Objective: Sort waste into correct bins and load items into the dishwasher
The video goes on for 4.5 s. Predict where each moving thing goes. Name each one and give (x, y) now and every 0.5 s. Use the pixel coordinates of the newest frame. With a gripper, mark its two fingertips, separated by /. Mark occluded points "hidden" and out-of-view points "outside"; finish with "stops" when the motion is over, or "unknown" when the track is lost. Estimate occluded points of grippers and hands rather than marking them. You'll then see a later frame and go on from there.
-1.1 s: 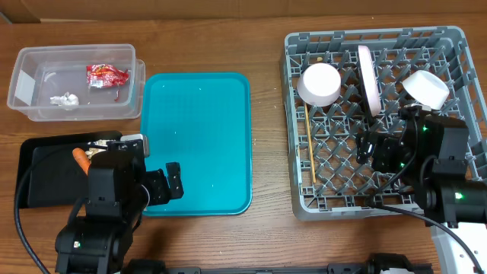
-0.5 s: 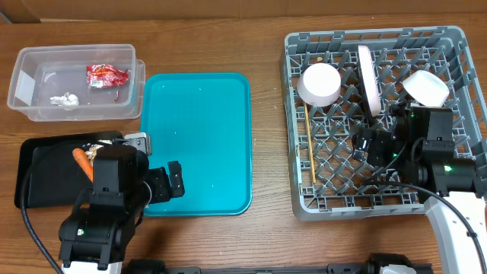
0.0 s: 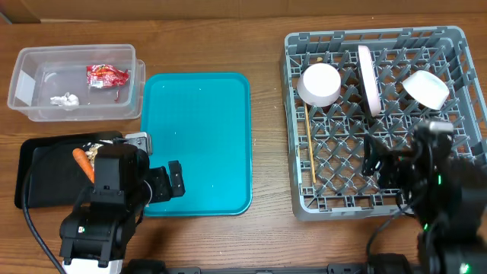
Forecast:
robot's left gripper: (138, 173)/(179, 167) (138, 174)/(179, 167) (138, 174)/(179, 167) (138, 174)/(179, 167) (138, 174)/(179, 167) (132, 165)/(173, 160) (130, 153)/(173, 153) (140, 160)/(181, 162) stops
robot's right gripper: (366, 139)/(410, 140) (348, 151)/(389, 144) (343, 158)/(384, 152) stops

